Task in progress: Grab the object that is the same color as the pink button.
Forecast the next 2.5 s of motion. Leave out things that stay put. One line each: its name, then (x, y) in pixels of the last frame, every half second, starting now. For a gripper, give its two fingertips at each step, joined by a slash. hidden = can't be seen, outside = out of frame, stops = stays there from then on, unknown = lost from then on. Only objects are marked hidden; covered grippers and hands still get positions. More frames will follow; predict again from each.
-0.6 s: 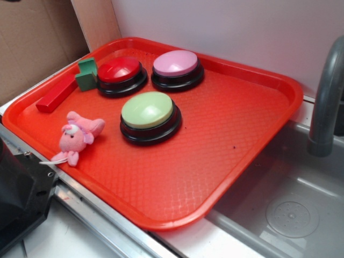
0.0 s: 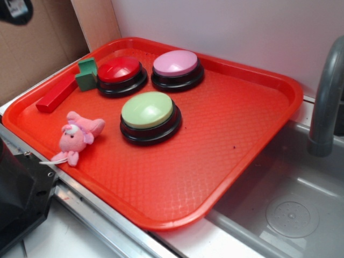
pink plush toy: (77, 137) (77, 137) (77, 137) (77, 137) (75, 136) (72, 105)
robot's right gripper: outside/(22, 19) (10, 62)/(39, 71) (29, 101)/(60, 114) (53, 125)/(83, 139) (65, 137)/(90, 149) (68, 106)/(86, 112)

